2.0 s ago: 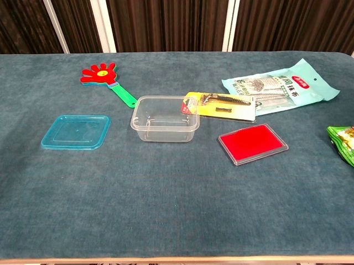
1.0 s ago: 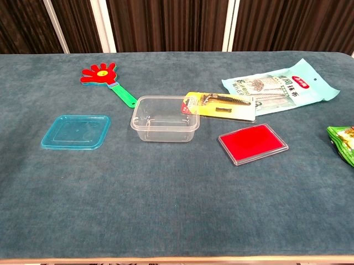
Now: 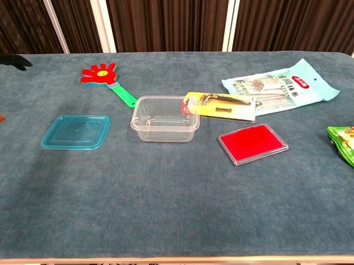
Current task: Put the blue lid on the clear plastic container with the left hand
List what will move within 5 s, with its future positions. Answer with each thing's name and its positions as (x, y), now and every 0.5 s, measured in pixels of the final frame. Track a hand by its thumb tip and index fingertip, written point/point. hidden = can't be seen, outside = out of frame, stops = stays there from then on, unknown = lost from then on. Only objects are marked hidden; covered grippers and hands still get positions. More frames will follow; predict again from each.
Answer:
blue plastic lid: (76, 132) (76, 132) (76, 132) (76, 132) (76, 132) (75, 131) (76, 110) (104, 76) (154, 85) (168, 96) (163, 101)
left robot hand: (3, 119)/(25, 70) (46, 141)/(68, 97) (63, 150)/(86, 107) (66, 153)/(90, 112) (66, 154)/(88, 114) (66, 153)/(85, 114) (68, 133)/(85, 93) (96, 100)/(112, 58) (146, 108)/(160, 69) (163, 118)/(171, 80) (158, 123)/(166, 85)

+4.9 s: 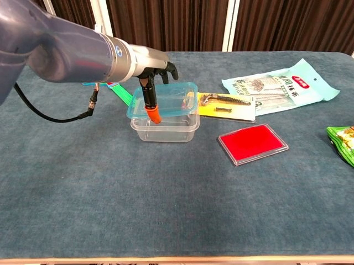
blue plastic lid: (163, 100) (162, 104) (163, 108) (164, 111) stops
left robot hand: (158, 122)/(166, 84) (157, 126)/(166, 88) (157, 131)/(167, 92) (160, 132)/(168, 93) (161, 134)/(168, 95) (161, 135)/(168, 95) (160, 136)/(168, 95) (158, 135)/(176, 92) (161, 124)/(180, 86) (175, 89)/(175, 82) (181, 89)/(182, 87)

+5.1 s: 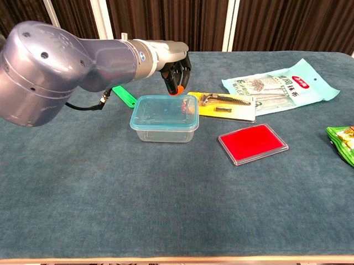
left robot hand: (182, 89)/(183, 88) (185, 91)/(185, 91) (196, 97)/(196, 97) (191, 94)/(192, 94) (189, 98)/(190, 98) (189, 101)/(190, 101) (189, 102)/(190, 101) (189, 101)/(190, 101) (186, 95)/(187, 94) (179, 100)/(180, 100) (187, 112)/(188, 111)

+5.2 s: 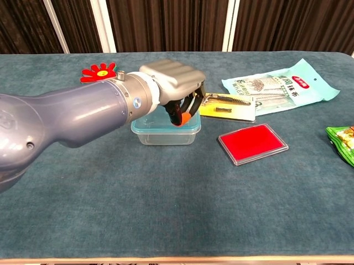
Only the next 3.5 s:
blue plastic lid: (166, 115) (166, 115) (167, 119) (170, 121) (171, 121) (169, 121) (166, 116) (166, 115)
left robot hand: (189, 115)/(191, 114) (188, 122)/(190, 121) (190, 128)/(191, 127) (192, 130)/(193, 130) (192, 132)/(194, 131) (190, 130)/(192, 130) (160, 87)/(171, 62) outside

